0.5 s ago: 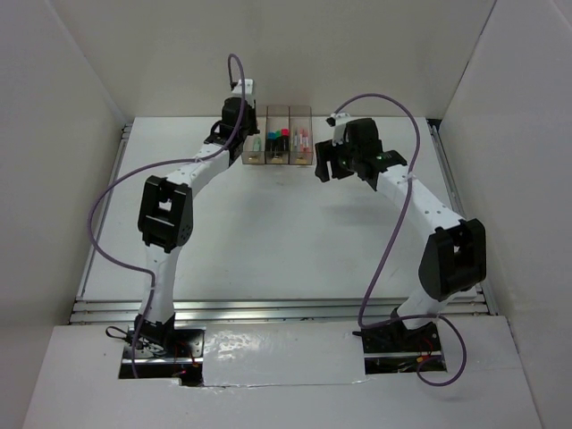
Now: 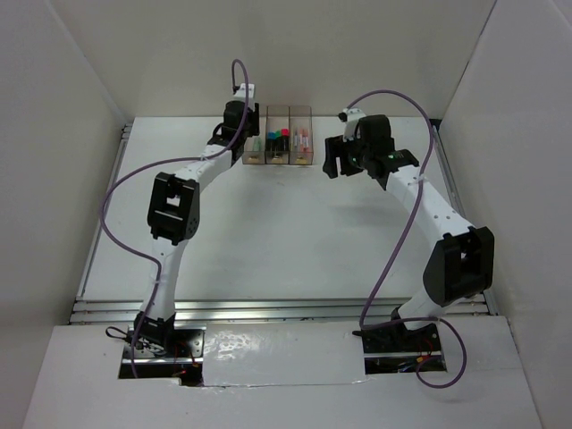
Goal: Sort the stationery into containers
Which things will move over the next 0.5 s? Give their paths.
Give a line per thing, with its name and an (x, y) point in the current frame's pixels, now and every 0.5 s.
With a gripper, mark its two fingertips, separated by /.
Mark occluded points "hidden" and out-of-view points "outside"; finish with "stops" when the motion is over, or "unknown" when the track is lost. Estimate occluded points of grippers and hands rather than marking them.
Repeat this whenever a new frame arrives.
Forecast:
robot's left gripper: (245, 119)/(256, 120) (222, 115)/(247, 117)
robot's right gripper: (325, 168)/(344, 162) (342, 163)/(364, 160)

